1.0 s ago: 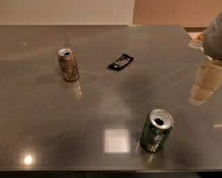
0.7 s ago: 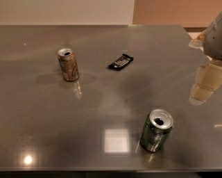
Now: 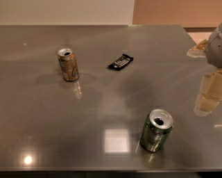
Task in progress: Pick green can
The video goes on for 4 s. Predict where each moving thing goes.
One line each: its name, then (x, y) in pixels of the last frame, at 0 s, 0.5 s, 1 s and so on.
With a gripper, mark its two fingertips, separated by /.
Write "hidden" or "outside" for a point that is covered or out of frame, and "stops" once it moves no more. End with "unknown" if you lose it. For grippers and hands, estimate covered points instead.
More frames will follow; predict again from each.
green can: (156, 130) (156, 130) (156, 130) (156, 130) (155, 128) (152, 121) (151, 110) (151, 99) (153, 82)
robot gripper: (188, 54)/(197, 114) (178, 67)/(191, 131) (165, 79)/(179, 144) (157, 84)/(173, 149) (151, 96)/(163, 144) (146, 103)/(154, 132) (146, 91)/(153, 121) (145, 78)/(152, 110) (149, 59)/(152, 92)

